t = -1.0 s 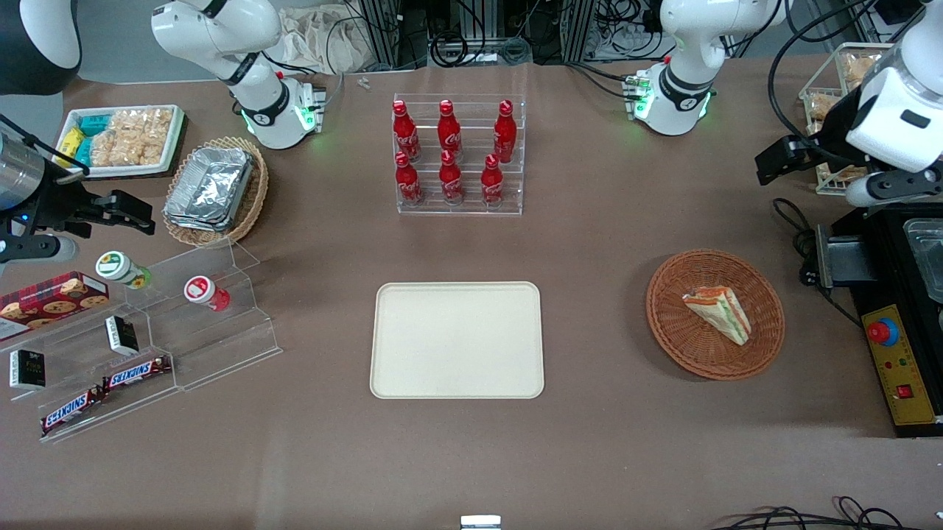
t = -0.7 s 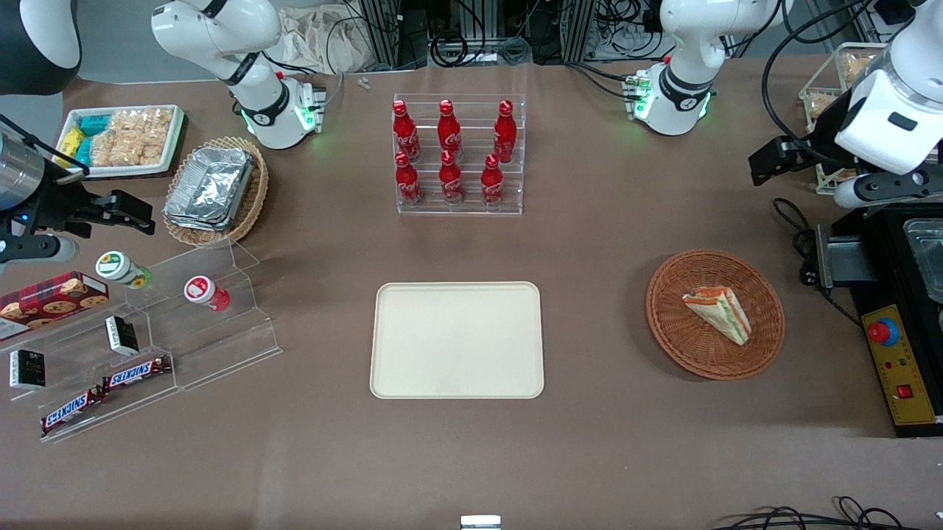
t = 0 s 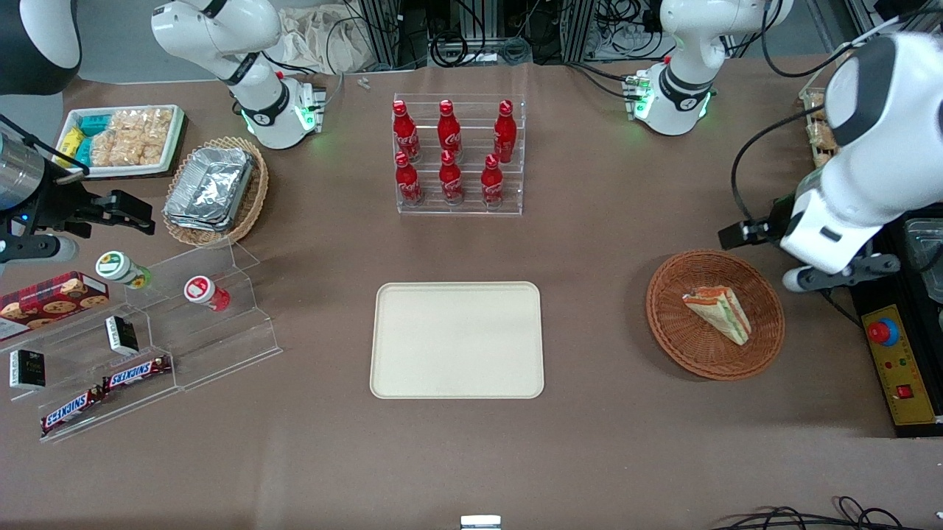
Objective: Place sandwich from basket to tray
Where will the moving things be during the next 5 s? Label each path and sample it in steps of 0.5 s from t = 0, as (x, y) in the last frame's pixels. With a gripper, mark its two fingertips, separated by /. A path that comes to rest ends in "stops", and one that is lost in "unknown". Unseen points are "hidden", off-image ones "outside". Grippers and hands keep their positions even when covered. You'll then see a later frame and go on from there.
wrapped triangular sandwich: (719, 312) (719, 312) (719, 312) (719, 312) (730, 317) (658, 305) (571, 323) (521, 344) stops
gripper: (727, 253)/(780, 243) (701, 296)/(741, 281) (694, 314)/(724, 292) (707, 324)/(730, 303) (724, 326)/(733, 317) (665, 306)/(673, 302) (548, 311)/(557, 310) (510, 337)/(519, 337) (498, 350)/(534, 351) (551, 320)/(599, 313) (694, 230)/(752, 225)

